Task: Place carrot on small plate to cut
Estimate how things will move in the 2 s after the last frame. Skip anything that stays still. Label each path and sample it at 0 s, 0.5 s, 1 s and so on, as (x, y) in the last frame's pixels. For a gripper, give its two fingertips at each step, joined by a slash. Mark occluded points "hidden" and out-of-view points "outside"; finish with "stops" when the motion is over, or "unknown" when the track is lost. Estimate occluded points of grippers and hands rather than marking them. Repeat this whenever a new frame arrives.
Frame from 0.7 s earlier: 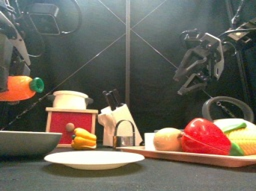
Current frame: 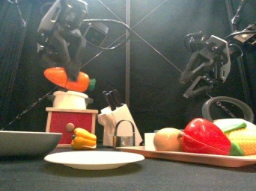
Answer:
orange toy carrot: (69, 79) (86, 102) (87, 116) (93, 134) (98, 145)
left gripper: (73, 81)/(61, 81) (97, 110)/(76, 109) (105, 125)/(76, 131) (116, 136)/(72, 147) (122, 137)/(66, 152)
right gripper: (181, 82)/(185, 96) (190, 89)/(195, 104) stops

